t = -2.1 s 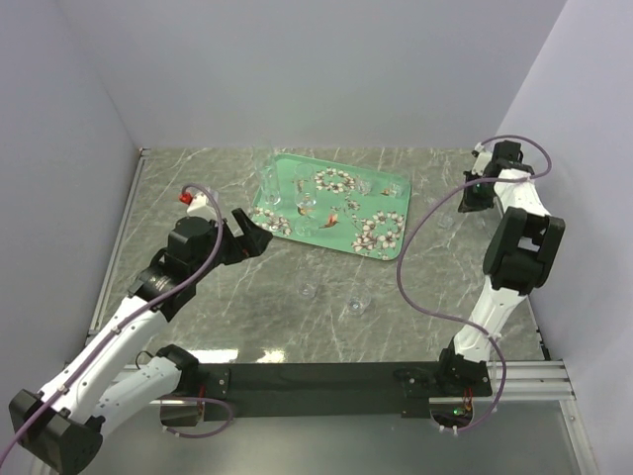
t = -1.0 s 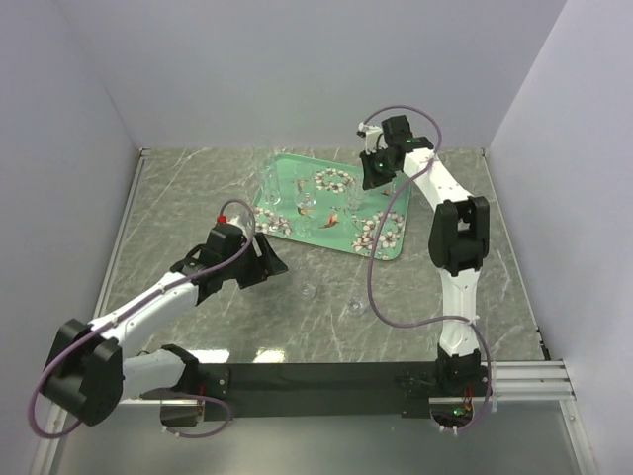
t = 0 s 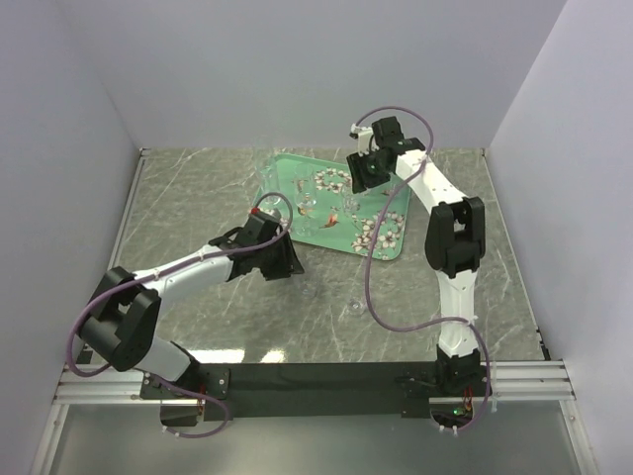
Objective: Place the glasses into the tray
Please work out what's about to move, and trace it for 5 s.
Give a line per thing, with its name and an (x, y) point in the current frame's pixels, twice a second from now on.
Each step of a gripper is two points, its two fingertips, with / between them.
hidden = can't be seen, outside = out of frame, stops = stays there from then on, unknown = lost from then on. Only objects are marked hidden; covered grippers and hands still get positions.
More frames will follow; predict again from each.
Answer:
clear round glass: (309, 285) (311, 281) (322, 266) (335, 247) (342, 236) stops
robot's left gripper: (290, 275)/(302, 271) (297, 282)/(298, 282) (309, 258)/(309, 258) (327, 235)/(327, 235) (336, 226)/(336, 226) (336, 222)/(336, 222) (333, 221)/(335, 221) (331, 223)/(336, 225) (331, 218)/(340, 221) (335, 197)/(354, 202) (341, 202)/(362, 210)
robot's right gripper: (353, 192)/(366, 187) (364, 184)/(379, 178) (391, 184)/(406, 178) (407, 197)/(422, 193) (411, 195)/(425, 192) (412, 203)/(427, 199) (412, 203)/(427, 199) (414, 202)/(428, 199) (416, 201)/(431, 198) (428, 193)/(444, 193) (439, 179)/(451, 180)

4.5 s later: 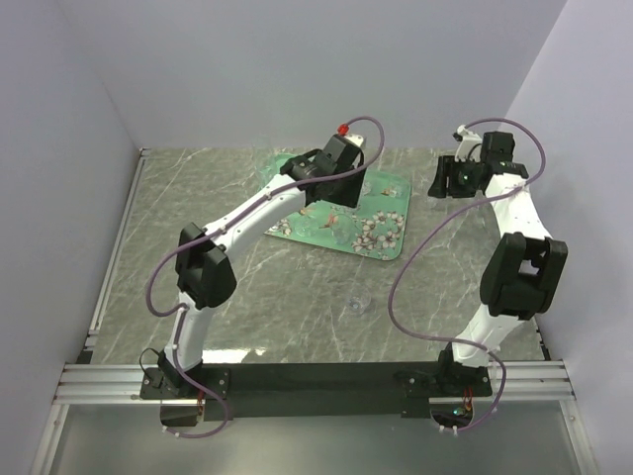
small clear glass: (432, 201) (432, 201) (432, 201) (432, 201) (418, 202) (391, 198) (370, 202) (374, 204) stops
clear round glass: (357, 302) (357, 302) (357, 302) (357, 302) (357, 302) (357, 302) (357, 302) (357, 302) (357, 302) (356, 301) (362, 279)
robot's left gripper: (336, 196)/(355, 201) (341, 202)/(362, 210) (334, 206)/(358, 219) (306, 209)/(337, 227) (299, 225)/(329, 243) (306, 244)/(332, 263) (315, 261)/(339, 277) (328, 271)/(351, 286) (335, 277)/(354, 289) (343, 286)/(353, 293) (347, 285)/(347, 285)
robot's right gripper: (429, 193)/(445, 193) (439, 180)/(451, 181) (440, 188)/(449, 189) (444, 190)/(444, 190) (433, 191)/(433, 191) (398, 184)/(398, 184) (382, 190)/(382, 190) (380, 191)/(385, 190) (382, 188)/(391, 185) (405, 188)/(415, 187) (413, 191)/(423, 190)

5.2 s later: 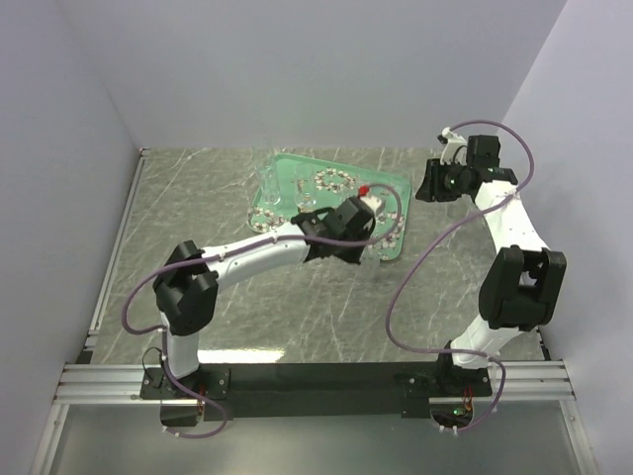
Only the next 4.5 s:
clear round glass: (369, 261) (368, 243) (367, 236) stops
robot's left gripper: (358, 256)/(358, 256) (364, 226)/(364, 226) (364, 219)/(365, 220) (359, 225)/(367, 228) (354, 212)/(378, 218) (337, 170)/(372, 177) (231, 192)/(271, 192) (159, 221)/(196, 205) (150, 233)/(183, 215) (151, 234)/(184, 216)
robot's right gripper: (417, 196)/(427, 195) (420, 205)/(430, 205) (422, 209)/(432, 208) (423, 209)/(434, 208) (428, 206)/(440, 205) (446, 196)/(462, 193) (454, 194)/(486, 190) (463, 198)/(499, 200) (475, 199)/(512, 206) (475, 199)/(512, 206)

